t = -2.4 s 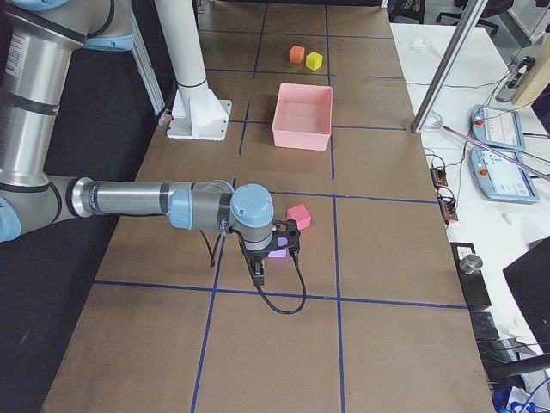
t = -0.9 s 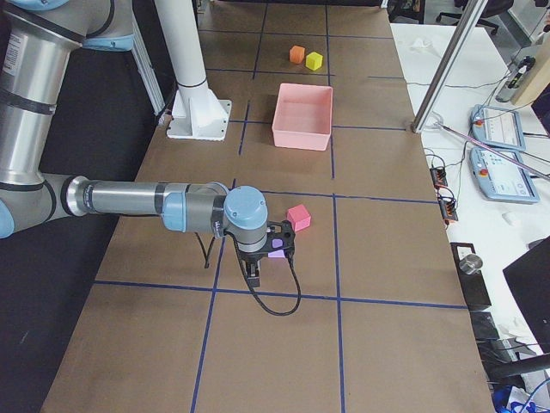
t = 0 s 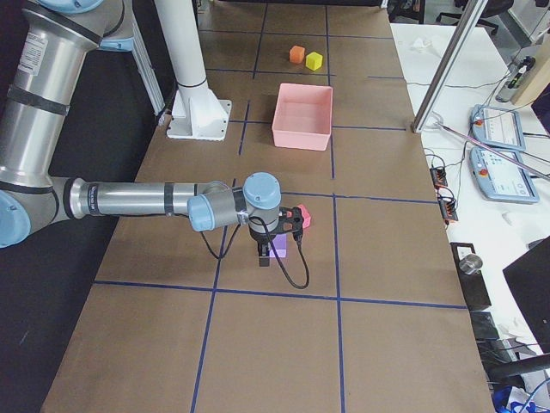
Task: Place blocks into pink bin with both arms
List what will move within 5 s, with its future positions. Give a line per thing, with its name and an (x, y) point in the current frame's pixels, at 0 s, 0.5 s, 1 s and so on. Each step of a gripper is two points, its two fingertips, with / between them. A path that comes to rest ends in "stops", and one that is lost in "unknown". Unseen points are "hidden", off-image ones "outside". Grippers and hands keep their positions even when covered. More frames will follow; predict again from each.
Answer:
purple block: (278, 246) (278, 246) (278, 246) (278, 246) (278, 247) (283, 209) (289, 167) (296, 125) (294, 112) (299, 116) (306, 122)
robot's left gripper: outside outside outside outside outside outside/(295, 5) (302, 20)/(297, 26) (302, 33)/(296, 41) (300, 43)/(293, 50) (299, 48)/(292, 56) (299, 53)/(295, 58)
robot's right gripper: (264, 234)/(264, 262) (268, 230)/(267, 255) (272, 228)/(271, 250) (273, 229)/(273, 251) (275, 238)/(274, 256) (281, 216)/(282, 230) (292, 166)/(294, 179) (294, 117)/(293, 129) (292, 105)/(290, 115) (290, 107)/(287, 121) (295, 124)/(292, 141)

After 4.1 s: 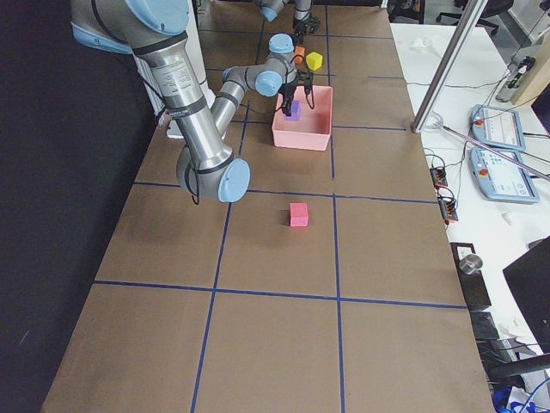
purple block: (293, 111) (300, 117) (308, 123) (313, 127) stops
pinkish-red block: (299, 214) (299, 214) (299, 214) (299, 214) (299, 214) (299, 214) (299, 214) (299, 214) (300, 202) (298, 147) (294, 112)
orange block: (297, 54) (299, 56) (301, 58) (302, 63) (300, 76) (298, 89) (298, 100) (299, 111) (299, 113) hidden hidden
robot's left gripper: (300, 44)/(293, 52) (299, 49)/(293, 57) (299, 53)/(295, 58) (305, 58)/(304, 61) (305, 70)/(304, 73) (299, 89)/(299, 93) (297, 92)/(296, 98) (298, 86)/(297, 93) (299, 67)/(296, 74) (300, 52)/(293, 60) (306, 46)/(299, 55)
robot's right gripper: (291, 106)/(289, 116) (291, 107)/(288, 122) (295, 131)/(293, 148) (296, 175)/(299, 193) (297, 196)/(303, 215) (301, 199)/(306, 218) (300, 200)/(303, 219) (297, 204)/(300, 223) (297, 198)/(300, 211) (302, 134)/(301, 147) (293, 102)/(291, 114)

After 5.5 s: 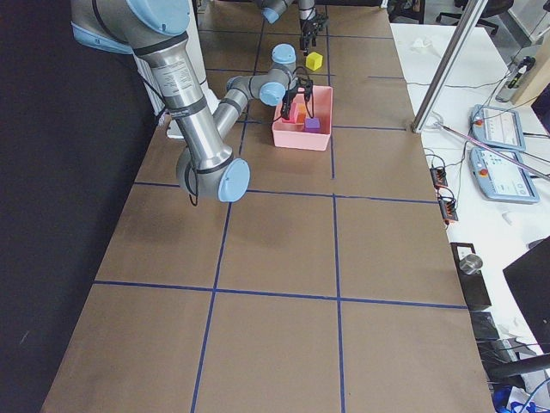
pinkish-red block: (290, 113) (293, 119) (295, 124) (296, 125) hidden hidden hidden hidden hidden hidden hidden
yellow block: (315, 61) (315, 61) (315, 61) (315, 61) (314, 61) (313, 62) (304, 70) (293, 82) hidden hidden hidden
robot's left gripper: (313, 47)/(306, 56) (318, 50)/(309, 58) (319, 53)/(310, 61) (319, 55)/(310, 63) (317, 58)/(311, 64) (313, 61)/(309, 65) (308, 64)/(307, 66) (294, 82)/(293, 85) (293, 87)/(292, 91) (296, 83)/(294, 89) (294, 68)/(292, 72)
robot's right gripper: (290, 107)/(287, 118) (292, 101)/(288, 118) (294, 103)/(289, 121) (293, 107)/(288, 125) (292, 115)/(287, 133) (292, 141)/(290, 161) (289, 159)/(289, 180) (289, 163)/(289, 183) stops

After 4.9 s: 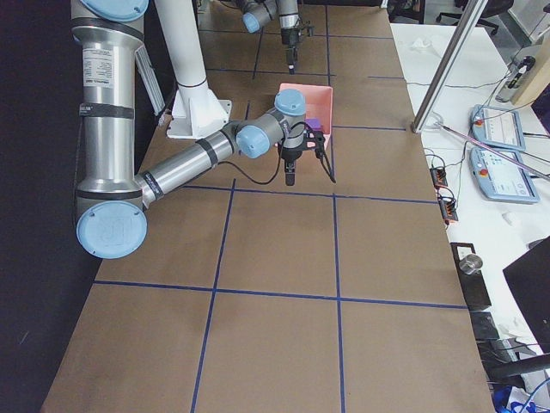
robot's left gripper: (295, 71)/(292, 75) (295, 46)/(292, 50) (300, 15)/(294, 22) outside outside outside stops
robot's right gripper: (290, 164)/(290, 185) (291, 184)/(293, 206) (287, 221)/(292, 247) (283, 249)/(287, 277) (279, 254)/(281, 283) (279, 249)/(283, 278) (280, 244)/(283, 273) (279, 242)/(282, 271) (278, 244)/(281, 272) (270, 245)/(272, 274) (267, 251)/(269, 280)

